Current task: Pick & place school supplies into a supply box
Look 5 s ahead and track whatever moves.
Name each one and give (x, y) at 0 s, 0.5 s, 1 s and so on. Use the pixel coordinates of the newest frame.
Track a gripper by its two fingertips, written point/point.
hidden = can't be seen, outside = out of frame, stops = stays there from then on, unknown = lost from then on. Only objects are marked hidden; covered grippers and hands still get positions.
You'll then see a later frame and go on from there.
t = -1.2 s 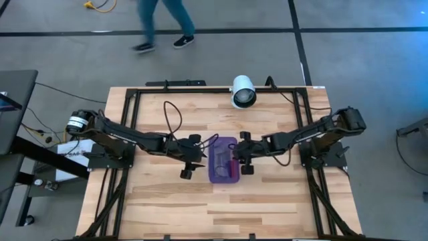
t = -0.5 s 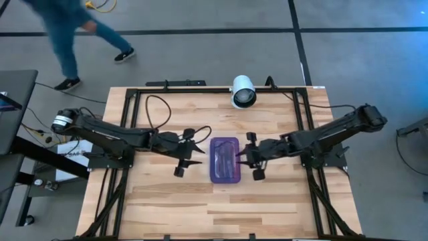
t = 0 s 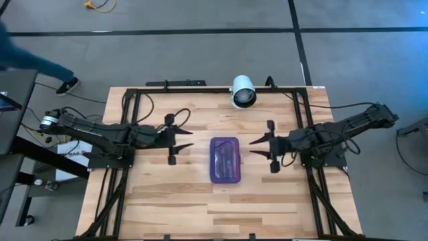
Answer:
robot's left gripper: (195, 133)/(195, 143) (178, 133)/(179, 141) (173, 133)/(174, 141) (169, 133)/(171, 141) (168, 137)/(169, 145) (167, 141)/(167, 149) (168, 144)/(167, 152) (167, 148)/(166, 157) (167, 144)/(166, 153) stops
robot's right gripper: (249, 151)/(248, 145) (255, 145)/(255, 139) (257, 144)/(257, 138) (261, 141)/(260, 136) (260, 142)/(260, 136) (262, 141)/(262, 136) (263, 143)/(262, 138) (267, 145)/(267, 139) stops

